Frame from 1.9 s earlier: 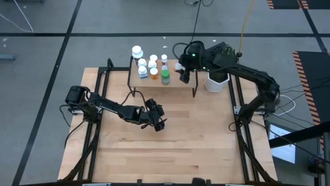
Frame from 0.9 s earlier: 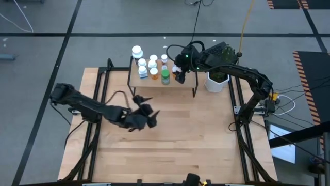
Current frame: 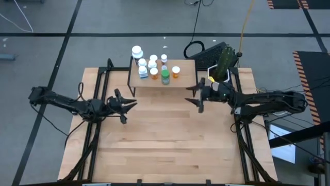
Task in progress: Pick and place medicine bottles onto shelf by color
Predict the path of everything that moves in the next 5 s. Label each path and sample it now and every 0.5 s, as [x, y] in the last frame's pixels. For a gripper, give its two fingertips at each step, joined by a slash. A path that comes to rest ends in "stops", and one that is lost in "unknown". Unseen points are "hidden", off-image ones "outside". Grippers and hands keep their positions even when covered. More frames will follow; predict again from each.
robot's left gripper: [137, 101]/[138, 104] [131, 97]/[132, 98] [129, 103]/[129, 103] stops
robot's right gripper: [185, 97]/[185, 88] [197, 100]/[197, 97] [203, 103]/[203, 103] [203, 106]/[203, 106] [202, 110]/[202, 110] [204, 107]/[204, 107] [209, 107]/[209, 107] [207, 105]/[207, 105] [210, 104]/[210, 104] [213, 106]/[213, 106] [213, 106]/[213, 106]

